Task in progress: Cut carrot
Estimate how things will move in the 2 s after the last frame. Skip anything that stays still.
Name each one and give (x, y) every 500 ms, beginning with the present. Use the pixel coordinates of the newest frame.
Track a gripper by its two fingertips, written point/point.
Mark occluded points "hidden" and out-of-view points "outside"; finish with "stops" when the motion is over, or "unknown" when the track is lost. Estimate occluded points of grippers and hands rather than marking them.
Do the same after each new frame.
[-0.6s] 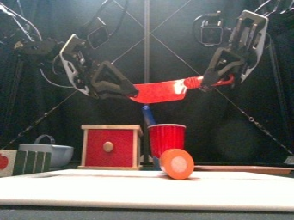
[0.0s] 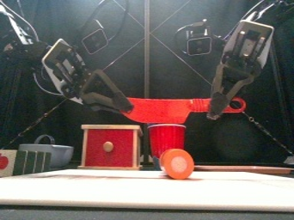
red plastic knife: (178, 108) (184, 124) (187, 134) (187, 136) (187, 138)
left gripper: (132, 109)/(130, 107) (136, 125)/(134, 123) (137, 133)/(135, 131) (136, 139)/(134, 136) (136, 141)/(134, 139)
right gripper: (213, 118)/(209, 115) (221, 134)/(218, 131) (226, 145)/(223, 142) stops

